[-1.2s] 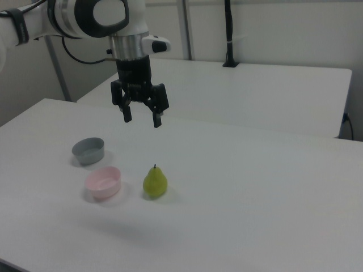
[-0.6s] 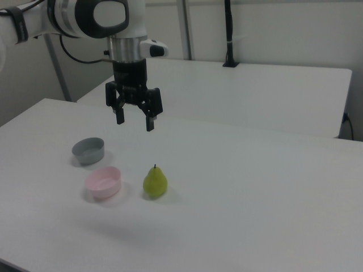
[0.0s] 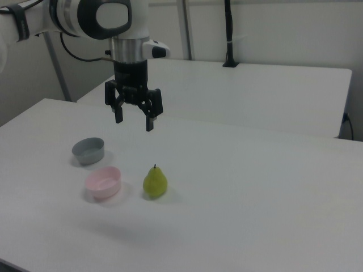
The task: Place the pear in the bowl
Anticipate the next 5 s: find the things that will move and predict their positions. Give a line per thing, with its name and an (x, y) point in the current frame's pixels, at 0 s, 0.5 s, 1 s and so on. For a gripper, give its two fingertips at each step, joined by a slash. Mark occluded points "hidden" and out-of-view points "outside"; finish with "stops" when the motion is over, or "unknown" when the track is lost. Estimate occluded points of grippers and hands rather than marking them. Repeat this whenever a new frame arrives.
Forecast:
green pear: (155, 182) (155, 182) (155, 182) (155, 182) (155, 182) (154, 180) (153, 169) (151, 159) (137, 150) (115, 141) (101, 141)
gripper: (149, 130)/(121, 123) (152, 129)/(123, 122) (136, 127)/(107, 122) (152, 149)/(124, 146) (160, 169)/(133, 167) (163, 181)/(137, 180) (165, 187)/(143, 186) (165, 181)/(145, 181) (154, 146)/(133, 146) (134, 144)/(114, 144) (107, 144)/(87, 146)

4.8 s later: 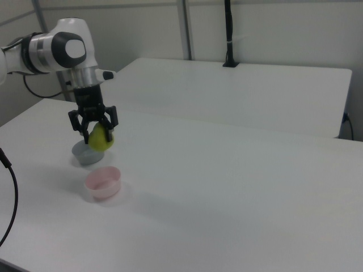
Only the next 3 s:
green pear: (100, 136) (103, 150) (106, 165) (108, 176) stops
gripper: (111, 141)/(91, 143) (108, 161)/(88, 163) (109, 177)/(90, 179) (112, 177)/(88, 179) (112, 161)/(87, 164) (120, 131)/(94, 132) (151, 129)/(125, 125)

